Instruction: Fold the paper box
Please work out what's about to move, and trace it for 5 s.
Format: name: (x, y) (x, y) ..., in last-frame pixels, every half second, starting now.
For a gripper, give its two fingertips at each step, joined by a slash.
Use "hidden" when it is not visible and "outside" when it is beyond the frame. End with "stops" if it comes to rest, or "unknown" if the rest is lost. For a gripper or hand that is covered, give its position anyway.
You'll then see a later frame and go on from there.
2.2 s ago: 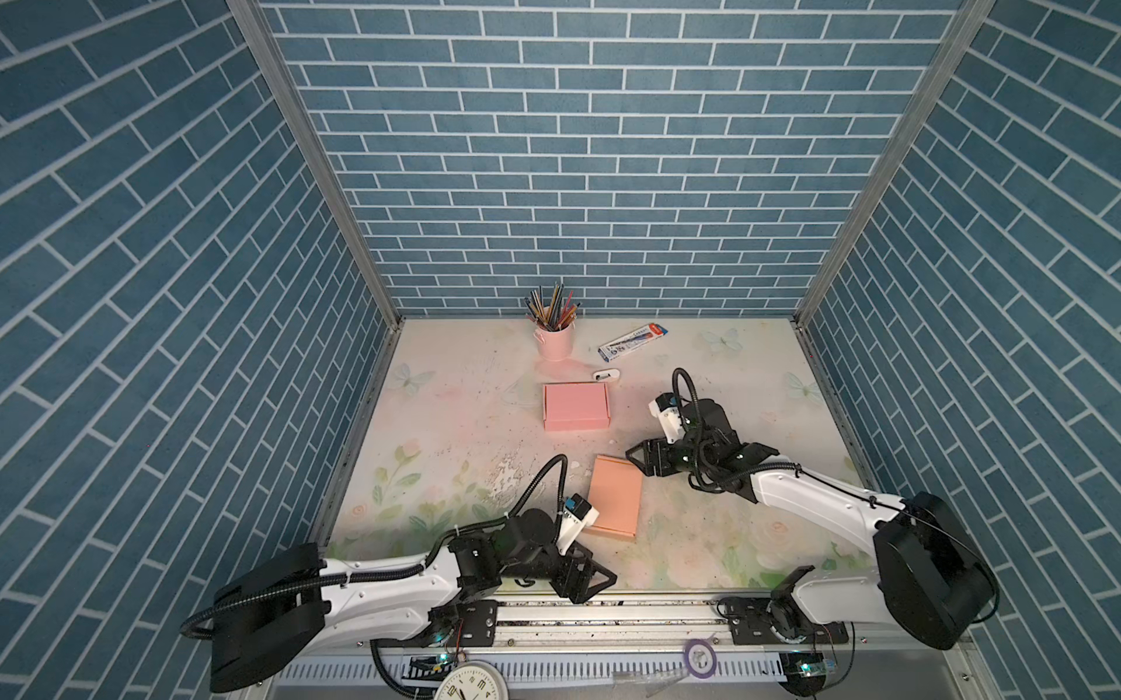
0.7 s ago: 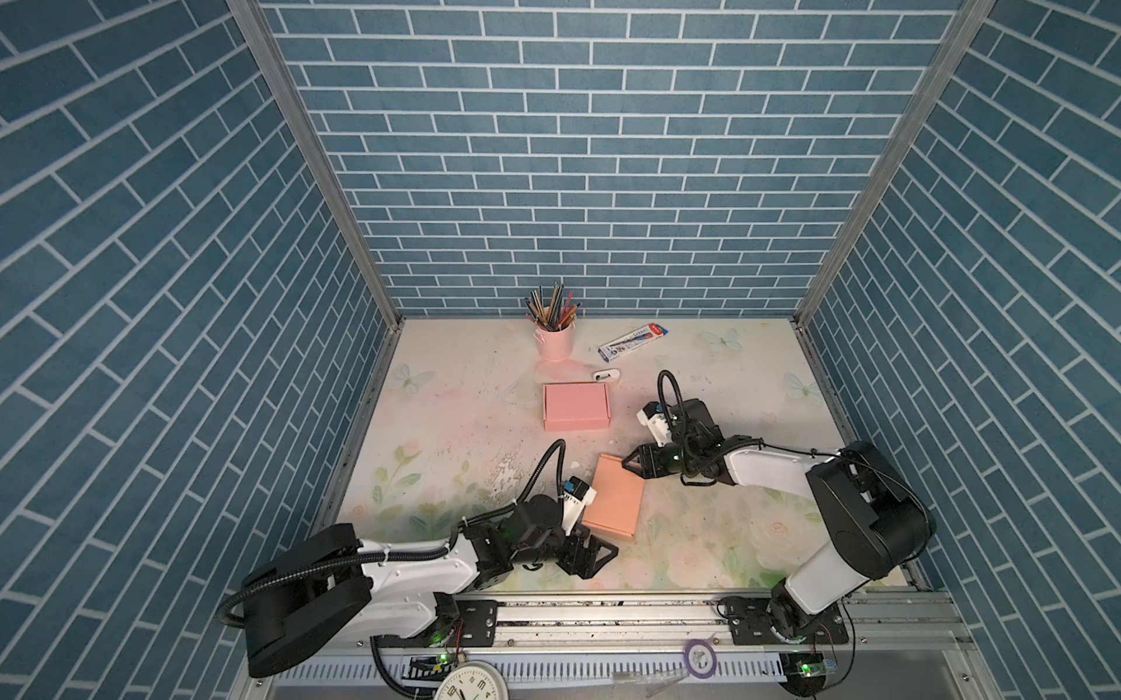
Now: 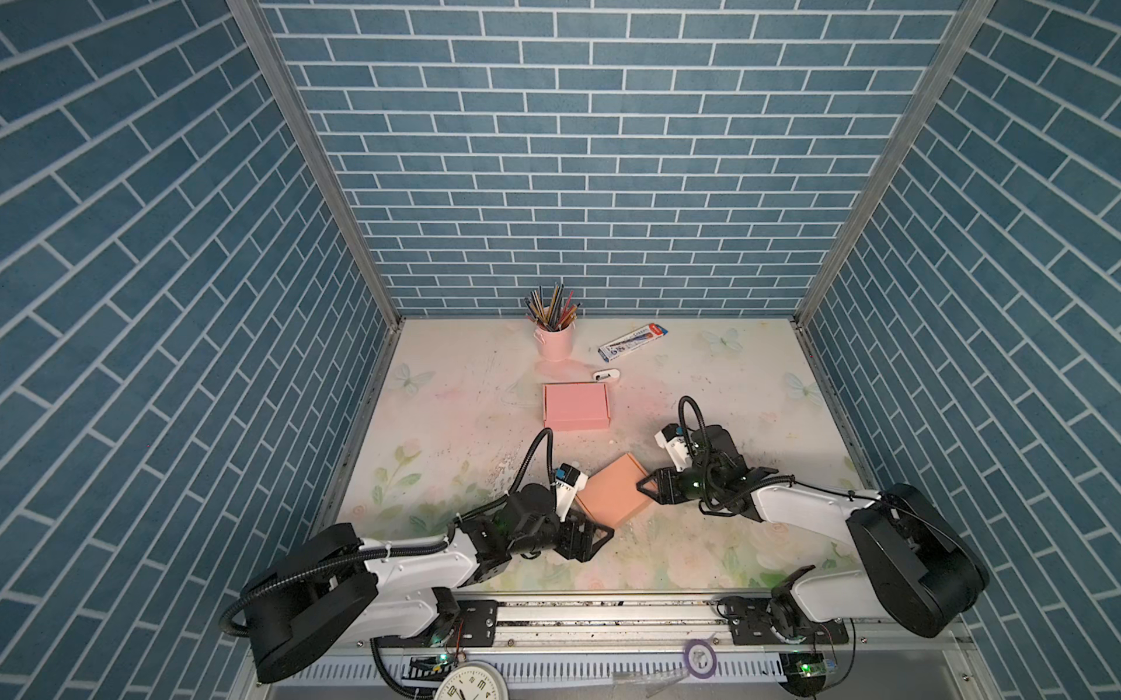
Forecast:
orange paper box: (617, 490) (617, 495) (620, 496) (629, 494) (643, 491) (655, 490) (660, 489) (667, 484) (674, 469) (673, 453) (671, 453)
robot's left gripper: (586, 519)/(612, 533) (583, 516)/(610, 530) (583, 515)/(609, 528) (592, 511)/(617, 522) (607, 502)/(631, 512) (619, 500)/(643, 512) (624, 499)/(647, 511) (633, 494)/(656, 505) (641, 474)/(664, 483) (639, 461)/(662, 468) (628, 457)/(655, 466)
robot's right gripper: (638, 487)/(652, 484) (641, 504)/(654, 502) (643, 511)/(657, 510) (649, 509)/(664, 508) (661, 506)/(678, 506) (669, 502)/(693, 503) (673, 496)/(700, 498) (676, 491)/(705, 494) (681, 475)/(709, 481) (679, 456)/(707, 461) (681, 452)/(714, 456)

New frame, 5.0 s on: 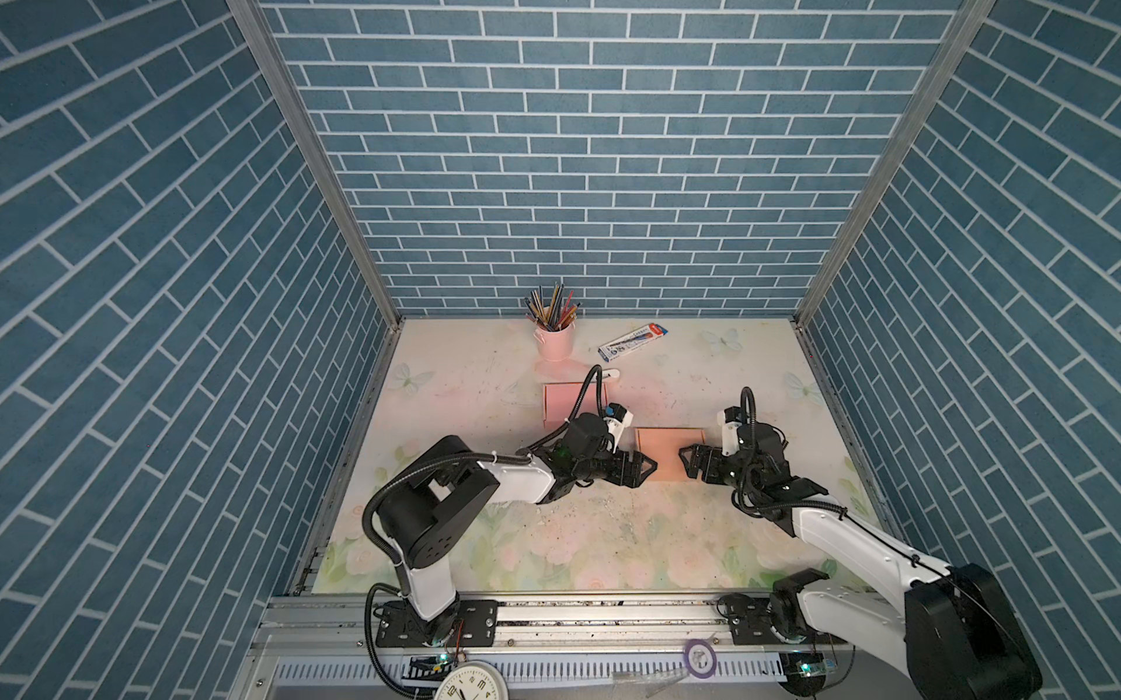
orange paper box: (671, 453) (671, 453) (671, 453) (671, 451) (671, 446) (669, 430) (669, 419) (669, 412) stops
robot's left gripper: (628, 457)/(655, 466) (603, 467)/(632, 478) (589, 466)/(619, 479) (575, 469)/(605, 484) (570, 473)/(600, 487) (564, 472)/(595, 486) (555, 463)/(587, 475) stops
robot's right gripper: (681, 452)/(714, 456) (677, 472)/(707, 470) (670, 486)/(683, 485) (669, 490)/(677, 489) (665, 472)/(674, 472) (661, 452)/(671, 452) (661, 441)/(671, 440) (662, 437)/(672, 437) stops

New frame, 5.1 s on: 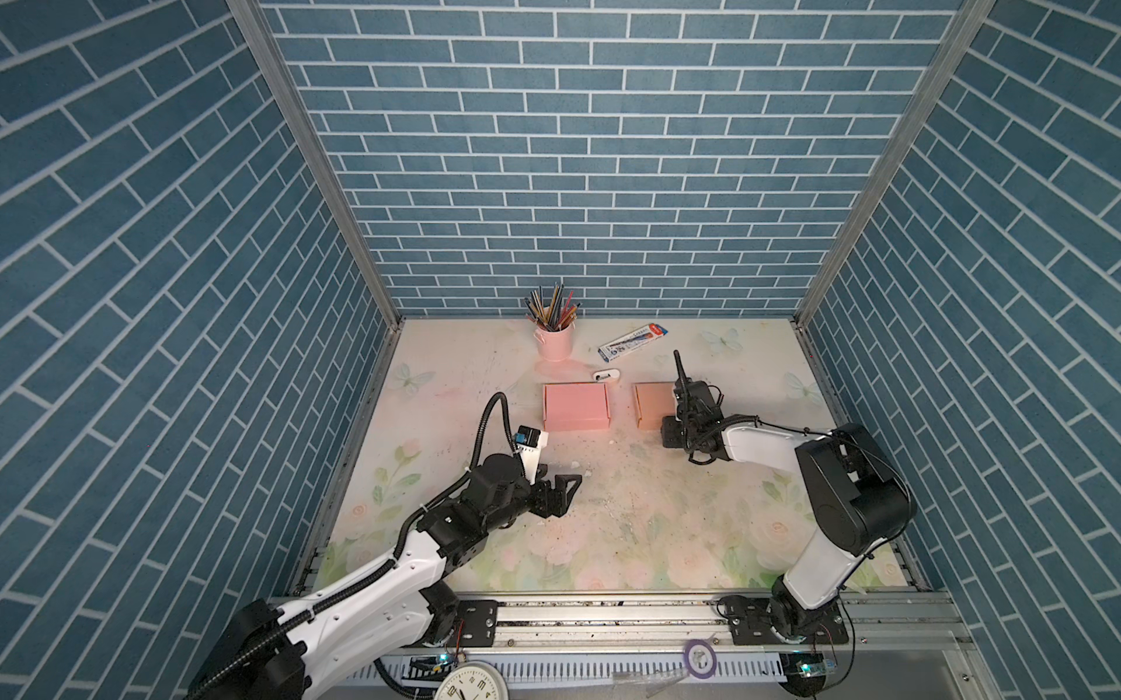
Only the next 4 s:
robot's left gripper: (548, 467)/(580, 478) (522, 454)/(559, 460) (500, 441)/(540, 441) (474, 423)/(517, 423) (433, 433)/(476, 425) (425, 444)/(465, 435) (421, 426)/(461, 415) (422, 416)/(462, 407) (429, 415)/(469, 408)
robot's right gripper: (663, 430)/(678, 430) (672, 432)/(697, 432) (688, 422)/(727, 422) (724, 411)/(770, 417) (747, 430)/(793, 437) (749, 435)/(796, 442) (759, 430)/(805, 441) (759, 414)/(804, 425) (755, 411)/(799, 421)

